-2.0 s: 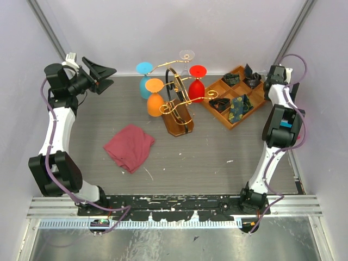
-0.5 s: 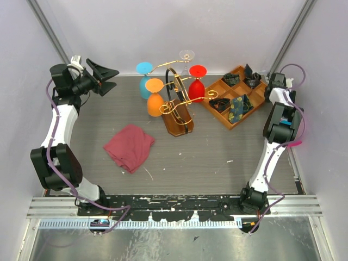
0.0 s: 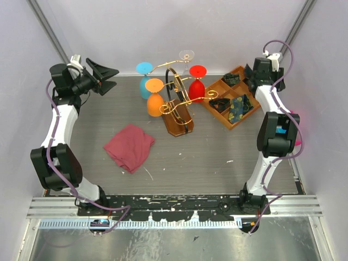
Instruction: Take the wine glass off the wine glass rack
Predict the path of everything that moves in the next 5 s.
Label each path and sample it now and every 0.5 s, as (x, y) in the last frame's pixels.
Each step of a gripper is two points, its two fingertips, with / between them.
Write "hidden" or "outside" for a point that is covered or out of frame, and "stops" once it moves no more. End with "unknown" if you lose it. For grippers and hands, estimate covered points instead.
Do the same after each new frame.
pink wine glass: (287, 125) (288, 125) (288, 128) (289, 131) (289, 134) (288, 128) (285, 117) (280, 110) (274, 109) (270, 105) (269, 106)
robot's left gripper: (116, 82)/(118, 71) (117, 84)/(119, 73) (117, 84)/(118, 72) (117, 84)/(119, 72) (117, 84)/(119, 72) (117, 84)/(119, 72) (118, 84)/(119, 73) (118, 85)/(119, 73) (117, 90)/(120, 78) (112, 82)/(123, 72) (137, 90)/(144, 84)
robot's right gripper: (279, 87)/(286, 88) (281, 106)/(291, 108) (288, 115)/(288, 115) (292, 112)/(293, 112) (288, 121)/(293, 123) (299, 128)/(299, 128) (299, 118)/(299, 118) (289, 105)/(290, 105) (284, 105)/(284, 105) (279, 105)/(279, 105) (278, 106)/(278, 106)

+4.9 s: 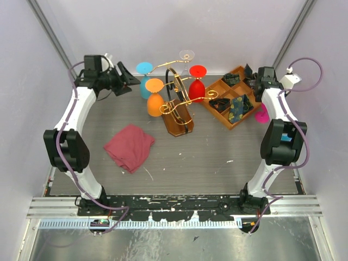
orange wine glass: (155, 99) (154, 99) (155, 99) (155, 98) (152, 97) (151, 97) (148, 93) (147, 89) (142, 85) (127, 83) (121, 85)
robot's left gripper: (132, 89)/(140, 82) (139, 84)/(147, 76) (142, 80)/(147, 75) (149, 81)/(151, 79) (150, 81)/(150, 81) (149, 81)/(149, 81) (142, 82)/(142, 82) (151, 74)/(151, 74) (136, 68)/(136, 68) (121, 66)/(121, 66) (116, 69)/(116, 69)
robot's right gripper: (279, 105)/(279, 106) (277, 106)/(278, 106) (277, 107)/(277, 107) (272, 111)/(276, 114) (275, 100)/(286, 111) (278, 92)/(292, 106) (276, 92)/(290, 105) (275, 92)/(289, 105) (233, 74)/(243, 82) (198, 76)/(206, 83) (199, 75)/(206, 82)

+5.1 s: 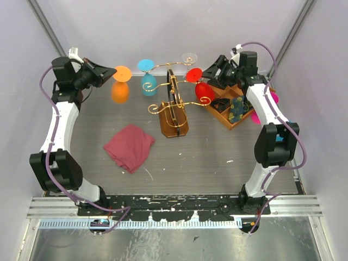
orange wine glass: (121, 86) (116, 90) (113, 90) (113, 90) (113, 90) (113, 90) (113, 90) (113, 91) (110, 94) (95, 101) (77, 109)
red wine glass: (201, 87) (195, 90) (196, 90) (196, 90) (197, 89) (194, 90) (196, 90) (197, 89) (203, 87) (202, 83) (199, 79)
robot's left gripper: (115, 70)/(115, 70) (111, 74)/(111, 74) (109, 75)/(109, 75) (109, 75)/(109, 75) (109, 75)/(109, 75) (109, 75)/(109, 75) (109, 75)/(109, 75) (109, 75)/(109, 75) (109, 76)/(109, 76) (94, 81)/(94, 81) (89, 105)/(89, 105)
robot's right gripper: (201, 75)/(208, 82) (206, 70)/(213, 77) (198, 74)/(200, 76) (199, 74)/(200, 75) (204, 71)/(206, 74) (205, 72)/(206, 74) (205, 72)/(208, 76) (203, 75)/(203, 75) (211, 73)/(211, 73) (210, 77)/(210, 77) (201, 73)/(201, 73)

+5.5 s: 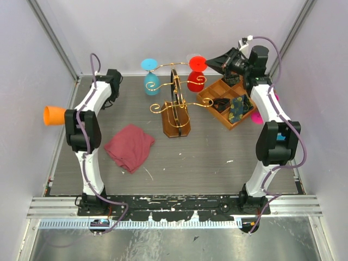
orange wine glass: (61, 116) (72, 120) (77, 118) (79, 115) (88, 113) (88, 111) (90, 114) stops
red wine glass: (196, 76) (203, 69) (203, 67) (202, 69) (203, 69) (206, 69) (217, 71) (229, 88) (245, 111) (260, 128) (259, 129)
robot's left gripper: (84, 110)/(84, 110) (92, 121)/(92, 121) (93, 118)/(93, 118) (95, 118)/(95, 118) (100, 116)/(103, 118) (97, 111)/(105, 118) (102, 110)/(113, 118) (109, 115)/(123, 121) (117, 113)/(134, 116) (120, 105)/(138, 105) (111, 91)/(128, 86)
robot's right gripper: (206, 63)/(206, 63) (215, 57)/(215, 57) (214, 56)/(214, 56) (214, 57)/(214, 57) (214, 57)/(214, 57) (215, 55)/(215, 55) (225, 59)/(225, 59) (231, 75)/(231, 75) (238, 103)/(238, 103) (240, 127)/(240, 127) (235, 133)/(235, 133)

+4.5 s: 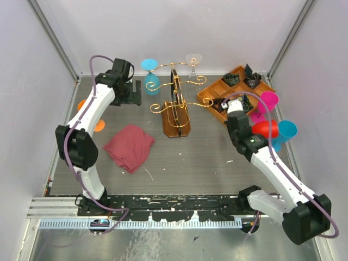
red wine glass: (262, 129) (258, 129) (253, 130) (250, 130) (246, 131) (241, 131) (235, 132) stops
gold wire rack with wooden base: (176, 103) (176, 103) (176, 100) (177, 99) stops
clear wine glass: (192, 71) (192, 71) (190, 67) (189, 66) stops
robot's left gripper: (120, 105)/(138, 104) (110, 89)/(128, 84) (101, 85)/(117, 77) (96, 80)/(111, 71) (96, 82)/(112, 72) (96, 83)/(111, 73) (96, 83)/(111, 73) (96, 84)/(111, 74) (103, 82)/(113, 74) (122, 76)/(134, 68) (134, 69)/(141, 62)
robot's right gripper: (239, 129)/(239, 129) (235, 134)/(235, 134) (230, 134)/(230, 134) (228, 138)/(228, 138) (226, 139)/(226, 139) (223, 142)/(224, 141) (219, 143)/(224, 139) (211, 146)/(217, 143) (205, 157)/(211, 154) (193, 163)/(203, 161) (193, 152)/(205, 152)

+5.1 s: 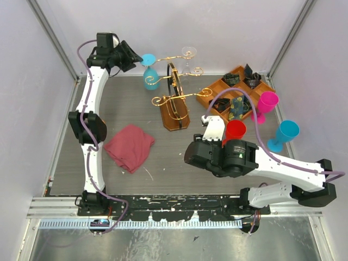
blue wine glass: (150, 73) (150, 73) (145, 73) (145, 73) (143, 75) (142, 79) (150, 68) (132, 69) (107, 74) (92, 86) (83, 100)
robot's left gripper: (135, 65)/(141, 59) (139, 58)/(142, 54) (142, 55)/(142, 55) (144, 55)/(144, 55) (138, 57)/(138, 57) (138, 61)/(138, 61) (146, 47)/(146, 47) (134, 48)/(134, 48) (110, 55)/(110, 55) (103, 77)/(103, 77) (99, 90)/(99, 90)
robot's right gripper: (195, 152)/(207, 151) (202, 149)/(213, 149) (205, 149)/(216, 149) (209, 148)/(221, 149) (210, 148)/(221, 149) (209, 149)/(220, 150) (209, 149)/(220, 150) (213, 149)/(223, 150) (213, 148)/(224, 150) (217, 148)/(226, 149) (213, 148)/(222, 148)

